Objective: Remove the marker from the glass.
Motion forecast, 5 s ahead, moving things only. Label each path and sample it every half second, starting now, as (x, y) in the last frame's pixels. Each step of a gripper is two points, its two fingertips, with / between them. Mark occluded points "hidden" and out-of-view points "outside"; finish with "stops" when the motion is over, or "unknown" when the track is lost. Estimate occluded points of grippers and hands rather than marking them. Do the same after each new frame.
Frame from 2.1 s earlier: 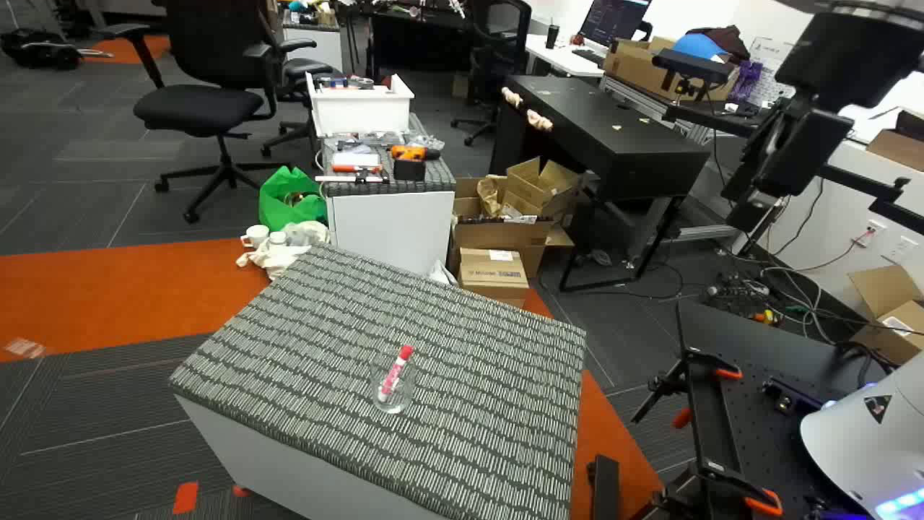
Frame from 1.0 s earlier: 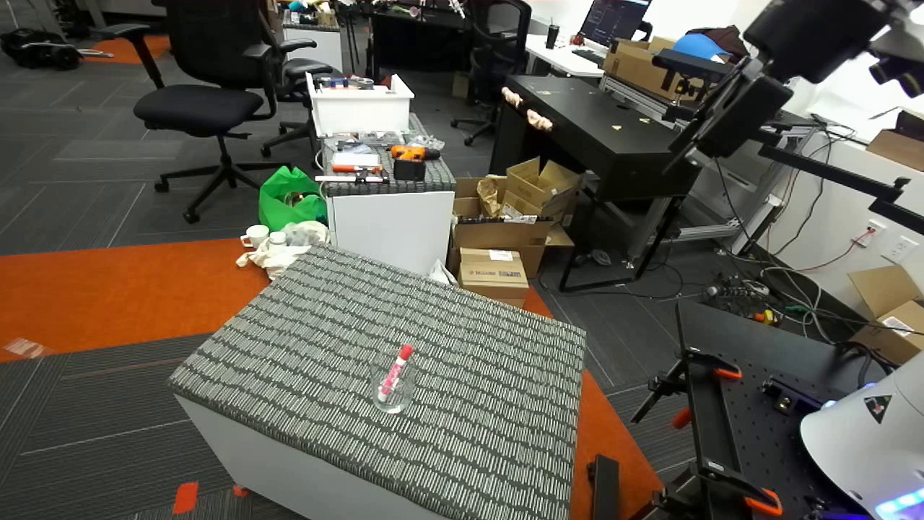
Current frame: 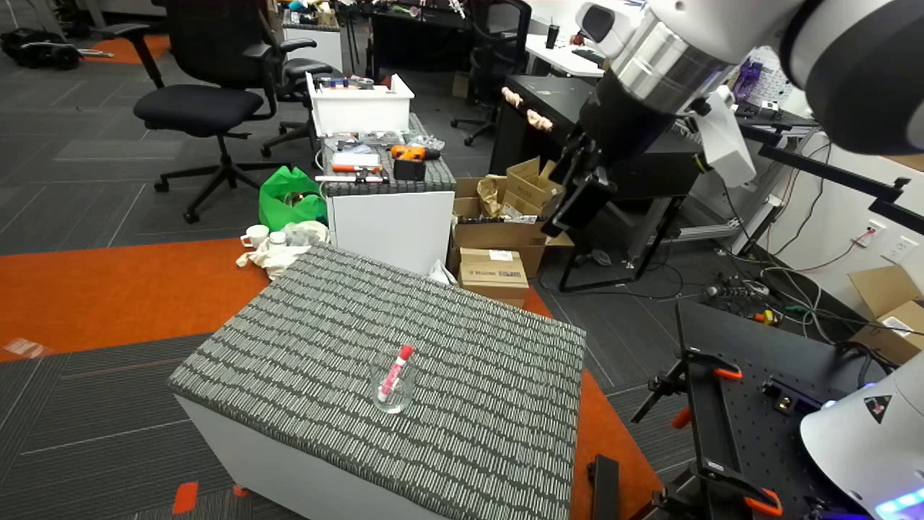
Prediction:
gripper: (553, 180)/(547, 229) (505, 203)/(506, 258) (472, 234)/(481, 291) (447, 267)/(459, 321) (433, 275)/(442, 327) (433, 275)/(442, 327) (431, 284)/(444, 333) (410, 294)/(431, 339) (394, 320)/(422, 360) (395, 330)/(420, 356) (402, 334)/(423, 353)

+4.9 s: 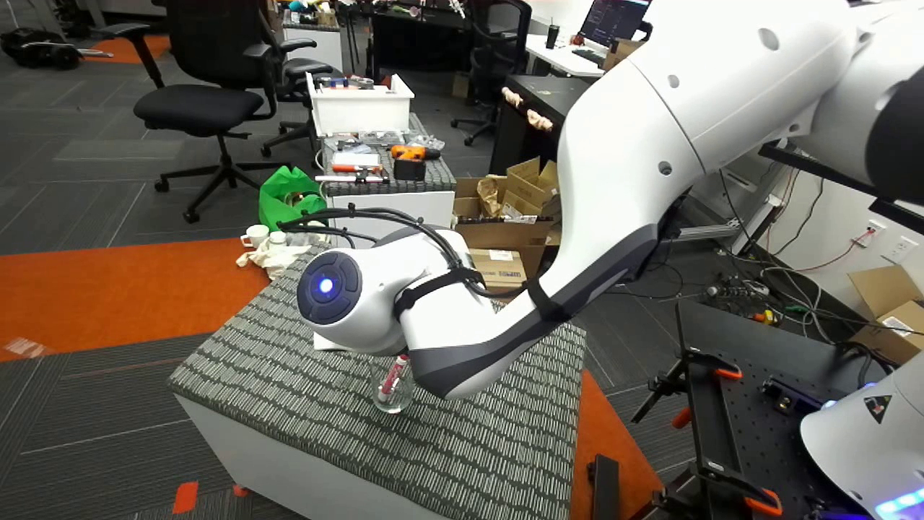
red and white marker: (394, 373) hidden hidden hidden hidden hidden hidden hidden (432, 289) (419, 289) (401, 295)
gripper: (402, 334)/(422, 352) (400, 337)/(421, 355) (396, 344)/(413, 357) (398, 347)/(405, 352) (397, 347)/(403, 352) (391, 340)/(398, 345) (392, 322)/(399, 328) (407, 299)/(413, 305) (439, 271)/(443, 277) (436, 273)/(438, 281) (418, 289)/(418, 296)

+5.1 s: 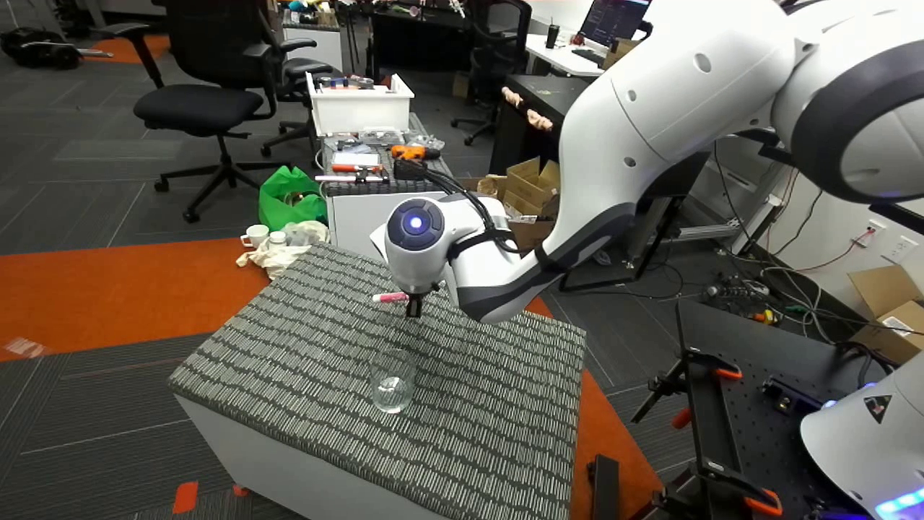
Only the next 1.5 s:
red and white marker: (399, 296) (413, 324) stops
gripper: (417, 290)/(416, 298) (413, 281)/(407, 311) (413, 280)/(403, 321) (425, 284)/(415, 326)

